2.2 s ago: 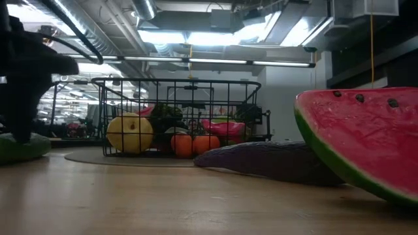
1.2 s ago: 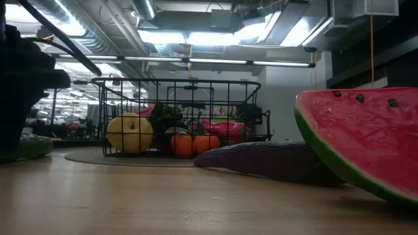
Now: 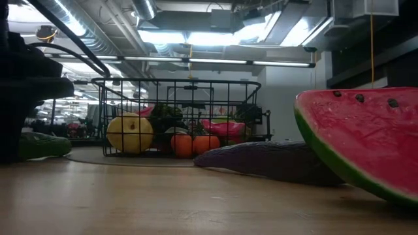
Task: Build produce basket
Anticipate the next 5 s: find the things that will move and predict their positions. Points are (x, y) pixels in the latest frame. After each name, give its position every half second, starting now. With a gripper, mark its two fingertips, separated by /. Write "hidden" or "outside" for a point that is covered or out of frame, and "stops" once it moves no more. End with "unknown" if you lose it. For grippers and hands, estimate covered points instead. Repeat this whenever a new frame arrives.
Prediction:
green cucumber: (31, 146) (20, 140) hidden hidden hidden hidden hidden hidden (172, 3) (173, 17) (173, 34)
robot's left gripper: outside outside outside outside outside outside outside outside (167, 5)/outside (157, 21)/(162, 16) (158, 35)/(163, 30)

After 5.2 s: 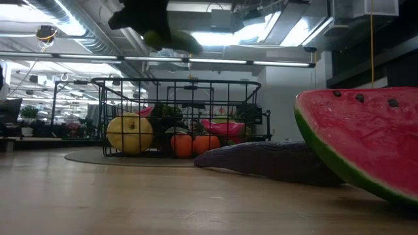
green cucumber: (173, 41) (180, 76) (187, 111) (189, 118) stops
watermelon slice: (376, 139) (376, 139) (376, 139) (376, 139) (376, 139) (376, 139) (376, 139) (376, 139) (376, 134) (372, 129) (370, 132)
robot's left gripper: (162, 47)/(167, 43) (163, 59)/(173, 53) (159, 59)/(174, 50) (153, 51)/(168, 38) (127, 30)/(140, 4) outside outside outside outside outside outside
robot's right gripper: outside outside outside outside outside outside outside outside/(323, 23) outside outside outside

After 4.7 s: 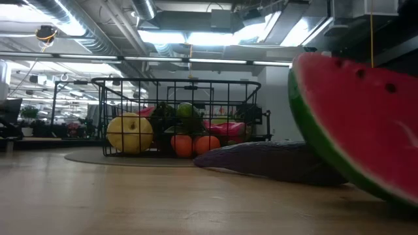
watermelon slice: (370, 127) (370, 136) (380, 144) (379, 143) (368, 138) (341, 131) (257, 93) hidden (201, 8) (200, 32) (196, 60)
robot's right gripper: outside outside/(414, 48) outside/(409, 75) outside/(416, 163) outside (387, 191)/(383, 187) (243, 133)/(246, 132) outside (196, 12)/(198, 13) (196, 41)/(199, 42) (194, 45)/(200, 47)

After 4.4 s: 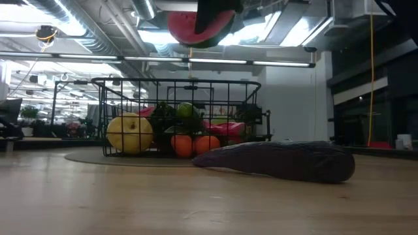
watermelon slice: (201, 27) (197, 54) (192, 82) (189, 98) stops
long purple eggplant: (278, 161) (278, 161) (278, 161) (278, 161) (278, 161) (276, 162) (273, 164) (270, 166) (253, 130) (227, 68) (201, 7)
robot's right gripper: (195, 38)/(198, 39) (194, 44)/(199, 46) (199, 46)/(214, 53) (241, 15)/(250, 36) outside/(255, 15) (258, 58)/(277, 72) (240, 157)/(257, 146) (210, 203)/(228, 195) (213, 142)/(217, 142) outside outside

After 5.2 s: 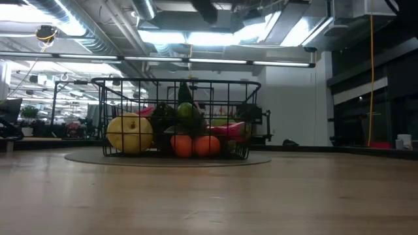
long purple eggplant: (201, 4) hidden hidden hidden hidden hidden hidden hidden (204, 14) (172, 35) (153, 54)
robot's left gripper: outside outside outside (85, 54)/(77, 37) (110, 47)/(94, 26) (88, 46)/(55, 14) (95, 43)/(64, 16) (86, 54)/(52, 28) stops
robot's right gripper: (182, 1)/(185, 3) outside outside outside outside outside outside outside (193, 15)/(194, 17) (148, 31)/(150, 35) (138, 38)/(141, 43)

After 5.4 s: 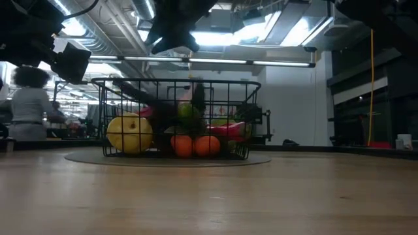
long purple eggplant: (147, 99) (135, 103) stops
robot's right gripper: (144, 47)/(150, 54) (152, 55)/(158, 61) (190, 58)/(194, 63) (230, 40)/(231, 45) (262, 30)/(258, 36) (325, 39)/(317, 50) (314, 41)/(308, 51) (333, 57)/(326, 64) (342, 61)/(334, 68) (342, 68)/(334, 75) (335, 64)/(327, 71)

